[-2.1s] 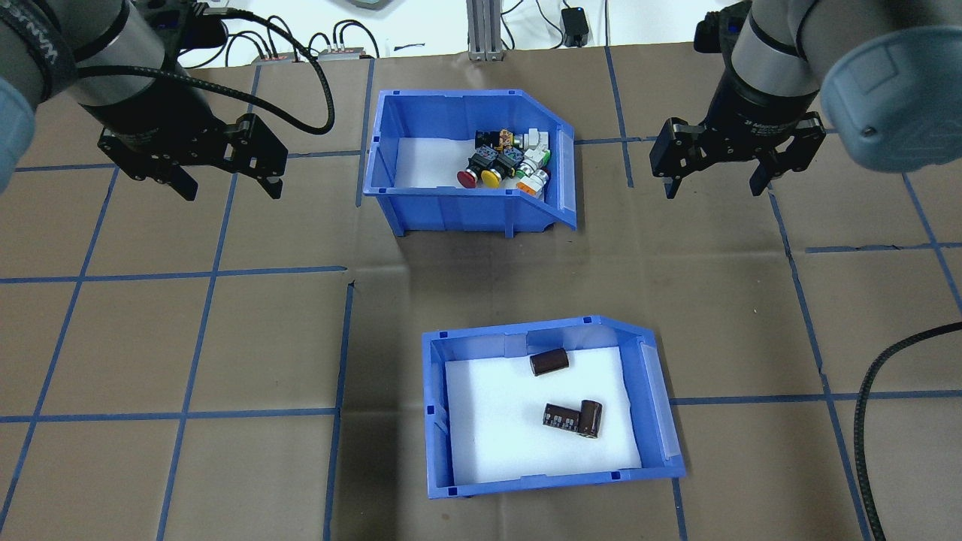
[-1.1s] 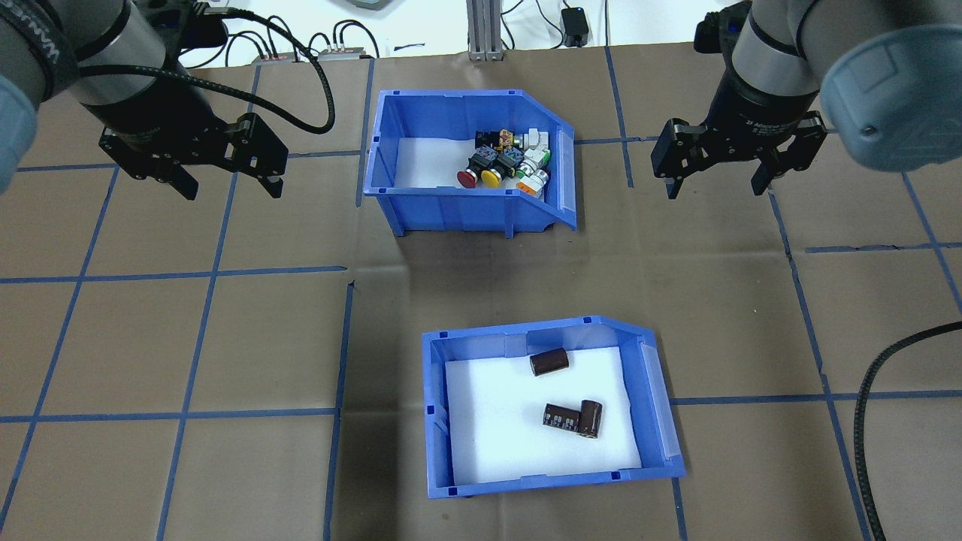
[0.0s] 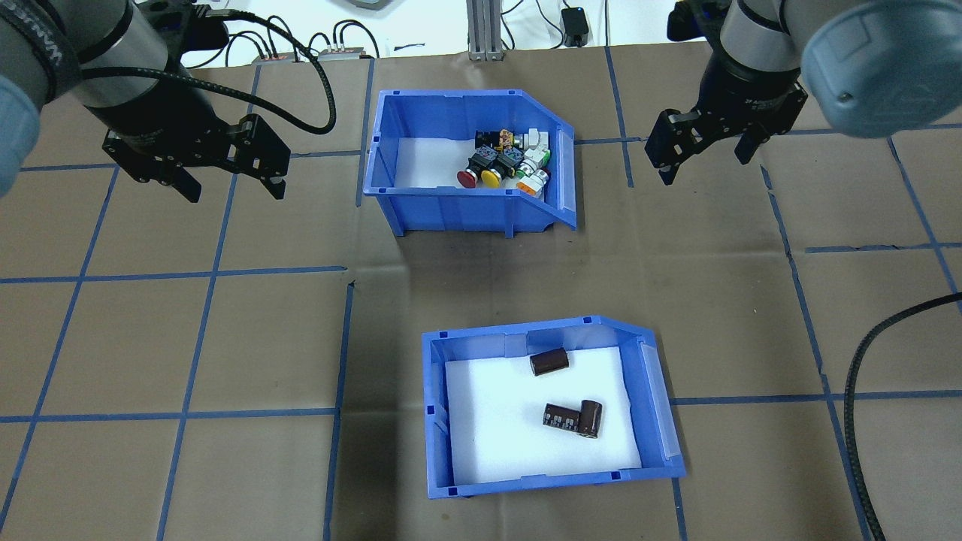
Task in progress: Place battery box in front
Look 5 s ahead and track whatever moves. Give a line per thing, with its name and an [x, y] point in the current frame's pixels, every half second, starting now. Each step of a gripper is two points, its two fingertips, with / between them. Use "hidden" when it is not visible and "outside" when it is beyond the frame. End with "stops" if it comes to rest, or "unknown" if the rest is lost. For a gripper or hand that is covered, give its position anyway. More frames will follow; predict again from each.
blue bin with black batteries: [549, 406] [549, 406] [549, 406] [549, 406] [549, 406] [549, 406] [549, 406] [548, 404] [546, 399] [516, 366] [446, 310]
blue bin with colourful push buttons: [472, 162] [472, 162] [472, 162] [472, 162] [472, 162] [472, 162] [472, 162] [473, 160] [478, 154] [526, 123] [616, 95]
robot's left gripper: [200, 194]/[278, 191] [205, 240]/[285, 215] [266, 370]/[321, 301] [370, 472]/[396, 386] [429, 529]/[435, 443] [490, 535]/[492, 453] [520, 526]/[518, 449] [527, 490]/[526, 468] [540, 468]/[540, 468] [508, 442]/[508, 442] [425, 378]/[425, 378]
robot's right gripper: [667, 177]/[739, 159] [651, 143]/[710, 112] [609, 138]/[648, 93] [520, 163]/[540, 113] [457, 197]/[471, 147] [438, 221]/[449, 174] [436, 216]/[443, 185] [441, 200]/[441, 198] [449, 189]/[449, 189] [495, 155]/[495, 155] [596, 122]/[596, 122]

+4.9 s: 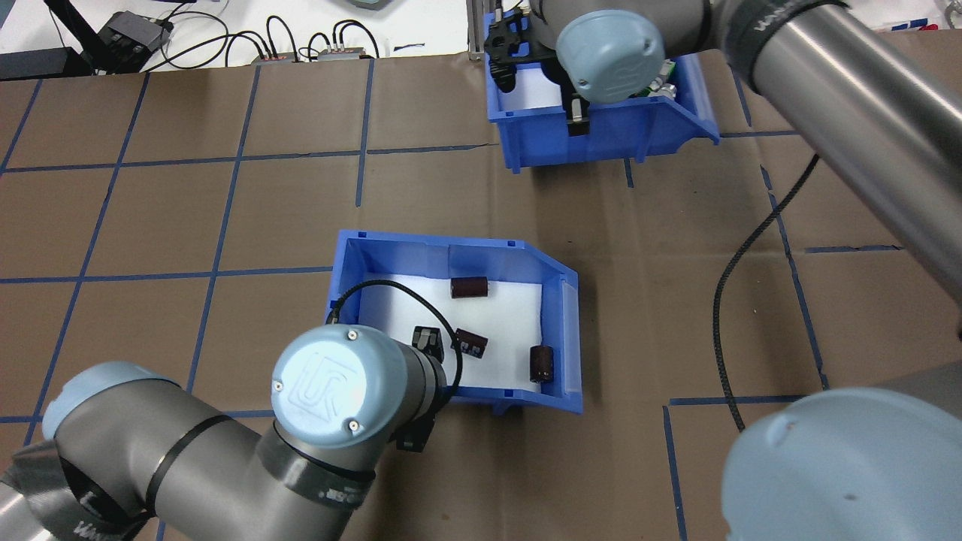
blue bin with black batteries: [455, 322] [433, 235] [459, 165] [490, 152] [490, 162] [486, 168] stops
blue bin with colourful push buttons: [598, 93] [700, 113] [766, 149] [793, 194] [800, 213] [793, 232] [769, 255] [703, 278] [654, 306] [593, 322] [541, 331]
robot's left gripper: [437, 389]/[437, 389] [393, 290]/[393, 290] [440, 195]/[440, 195] [471, 204]/[476, 163] [469, 196]/[473, 142] [419, 164]/[427, 105] [264, 136]/[324, 91] [209, 123]/[290, 114] [205, 128]/[284, 135] [207, 129]/[284, 142] [207, 130]/[284, 143]
robot's right gripper: [577, 122]/[577, 122] [710, 142]/[710, 142] [786, 191]/[786, 191] [826, 249]/[826, 249] [824, 263]/[824, 263] [816, 286]/[816, 286] [789, 311]/[789, 311] [708, 337]/[708, 337] [647, 371]/[647, 371] [576, 393]/[576, 393] [524, 396]/[524, 396]

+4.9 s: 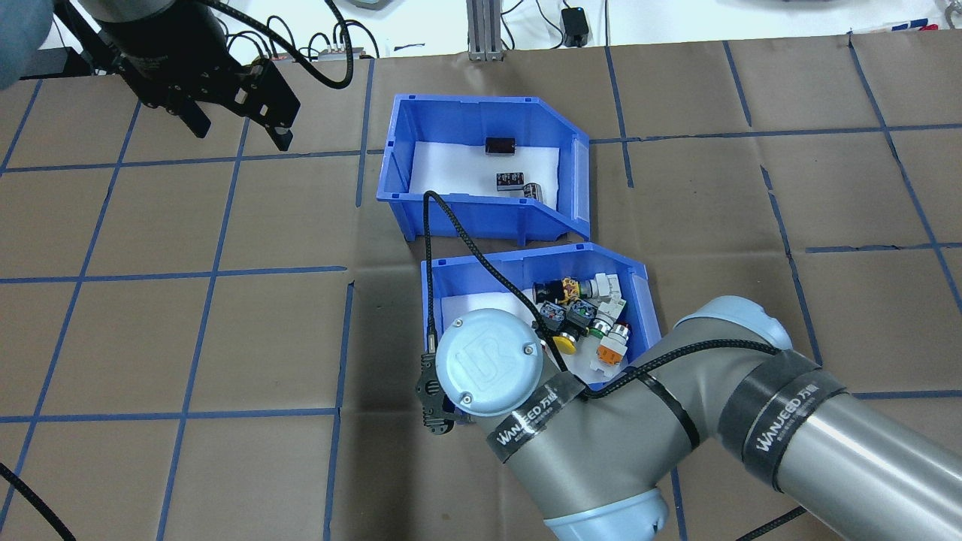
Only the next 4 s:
robot's right gripper: [526, 396]/[526, 396] [523, 398]/[522, 396] [523, 431]/[519, 362] [538, 404]/[537, 333] [589, 345]/[606, 274] [655, 247]/[717, 202] [655, 149]/[733, 134] [675, 151]/[751, 146] [674, 172]/[752, 170]

